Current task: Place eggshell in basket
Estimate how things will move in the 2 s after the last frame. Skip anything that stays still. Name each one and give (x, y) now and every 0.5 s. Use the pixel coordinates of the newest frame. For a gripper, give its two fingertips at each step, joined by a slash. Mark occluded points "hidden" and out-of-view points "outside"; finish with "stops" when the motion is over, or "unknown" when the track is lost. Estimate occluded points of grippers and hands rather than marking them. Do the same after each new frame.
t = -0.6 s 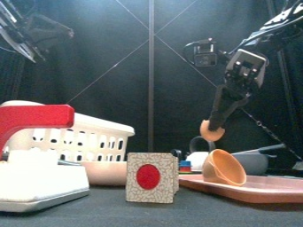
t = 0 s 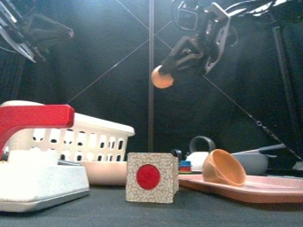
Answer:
orange eggshell: (162, 77) (115, 94) (113, 101) (110, 109) (108, 114)
right gripper: (160, 72)/(163, 74) (112, 90)/(115, 92) (109, 93)/(113, 98) (106, 97)/(112, 104) (103, 100)/(110, 109)

